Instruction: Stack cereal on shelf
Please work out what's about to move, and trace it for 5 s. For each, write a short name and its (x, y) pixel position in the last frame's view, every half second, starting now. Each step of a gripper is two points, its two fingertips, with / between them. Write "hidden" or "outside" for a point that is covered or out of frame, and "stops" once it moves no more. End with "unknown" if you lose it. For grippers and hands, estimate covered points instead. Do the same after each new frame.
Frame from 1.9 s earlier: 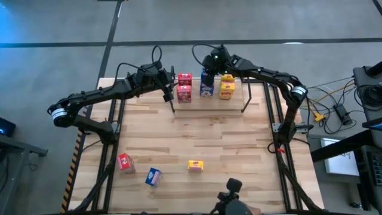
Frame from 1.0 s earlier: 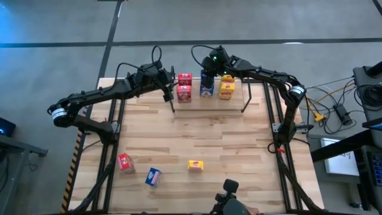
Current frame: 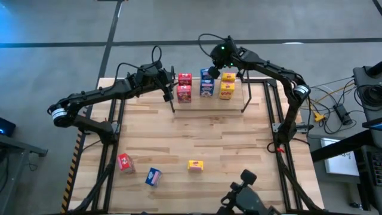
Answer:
robot's left gripper: (175, 75)/(178, 82) (175, 75)/(178, 82) (175, 75)/(178, 82) (175, 75)/(178, 82) (175, 75)/(178, 82) (176, 75)/(178, 82) (176, 75)/(178, 82) (176, 75)/(178, 82) (176, 75)/(178, 82) (176, 77)/(179, 84) (182, 98)/(184, 106)
robot's right gripper: (213, 61)/(213, 61) (212, 65)/(212, 65) (213, 68)/(213, 68) (213, 68)/(213, 68) (213, 67)/(213, 67) (211, 69)/(211, 69) (211, 70)/(211, 70) (212, 71)/(212, 71) (212, 71)/(212, 71) (213, 72)/(213, 72) (212, 97)/(212, 97)

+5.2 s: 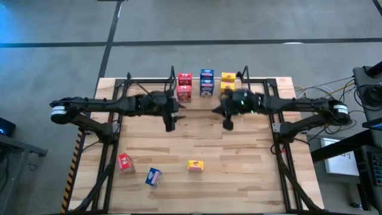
yellow cereal box: (195, 167) (195, 167) (195, 167) (195, 167) (195, 166) (196, 166) (200, 165) (207, 150) (216, 127) (225, 103) (225, 102)
robot's left gripper: (185, 108)/(186, 116) (187, 134)/(187, 142) (191, 155)/(189, 164) (189, 159)/(189, 168) (189, 158)/(188, 168) (189, 158)/(188, 168) (189, 156)/(189, 165) (188, 150)/(188, 160) (188, 140)/(189, 149) (188, 120)/(190, 128) (187, 120)/(189, 129)
robot's right gripper: (212, 111)/(212, 111) (214, 143)/(214, 143) (212, 159)/(212, 159) (201, 173)/(200, 163) (196, 173)/(196, 160) (197, 169)/(197, 161) (197, 170)/(197, 163) (211, 148)/(210, 141) (225, 111)/(226, 105) (226, 105)/(227, 100) (226, 104)/(227, 97)

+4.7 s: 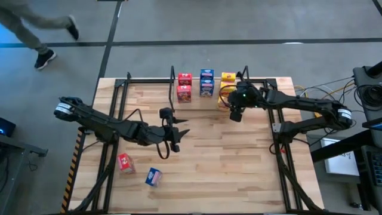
robot's left gripper: (187, 120)/(189, 129) (188, 119)/(190, 127) (190, 114)/(191, 122) (192, 111)/(194, 119) (192, 111)/(193, 119) (192, 111)/(193, 119) (191, 111)/(193, 119) (191, 112)/(192, 120) (191, 112)/(192, 120) (192, 113)/(193, 121) (199, 115)/(201, 123)
robot's right gripper: (225, 105)/(226, 99) (226, 102)/(228, 95) (226, 101)/(228, 92) (226, 107)/(227, 100) (232, 109)/(232, 107) (232, 104)/(232, 104) (234, 105)/(234, 105) (236, 100)/(236, 100) (233, 100)/(233, 100) (231, 105)/(231, 105) (227, 114)/(227, 114)

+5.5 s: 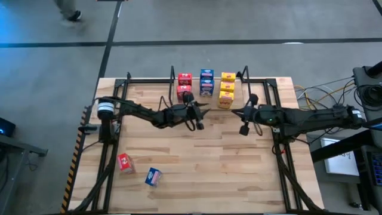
robot's left gripper: (209, 105)/(210, 109) (216, 103)/(216, 103) (218, 100)/(218, 100) (218, 103)/(218, 103) (216, 100)/(216, 100) (210, 100)/(210, 100) (187, 96)/(187, 96) (180, 97)/(180, 97) stops
robot's right gripper: (231, 111)/(231, 111) (235, 113)/(235, 113) (237, 113)/(237, 113) (237, 113)/(237, 113) (237, 111)/(237, 111) (236, 101)/(236, 101) (235, 80)/(235, 80) (240, 72)/(240, 72) (239, 73)/(239, 73) (236, 75)/(236, 75) (236, 74)/(236, 74)

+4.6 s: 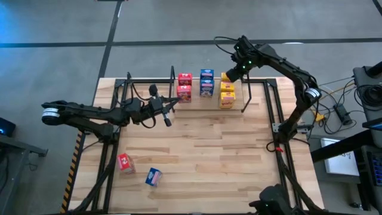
robot's left gripper: (180, 98)/(180, 98) (180, 98)/(180, 98) (180, 98)/(180, 98) (180, 98)/(180, 98) (180, 99)/(180, 99) (180, 99)/(180, 99) (180, 99)/(180, 99) (180, 99)/(180, 99) (180, 99)/(180, 99) (181, 102)/(181, 102) (183, 108)/(183, 108)
robot's right gripper: (235, 74)/(235, 74) (236, 75)/(236, 75) (235, 76)/(235, 76) (224, 71)/(224, 71) (218, 75)/(218, 75) (218, 76)/(218, 76) (219, 77)/(219, 77) (219, 76)/(219, 76) (219, 77)/(219, 77) (219, 84)/(219, 84) (224, 105)/(224, 105)

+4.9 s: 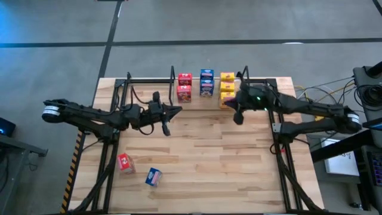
robot's left gripper: (182, 108)/(182, 108) (192, 117)/(192, 117) (167, 139)/(167, 139) (155, 163)/(161, 167) (146, 170)/(157, 178) (145, 170)/(154, 178) (146, 171)/(155, 179) (145, 171)/(155, 179) (147, 171)/(155, 179) stops
robot's right gripper: (224, 103)/(224, 103) (232, 107)/(232, 107) (236, 105)/(236, 105) stops

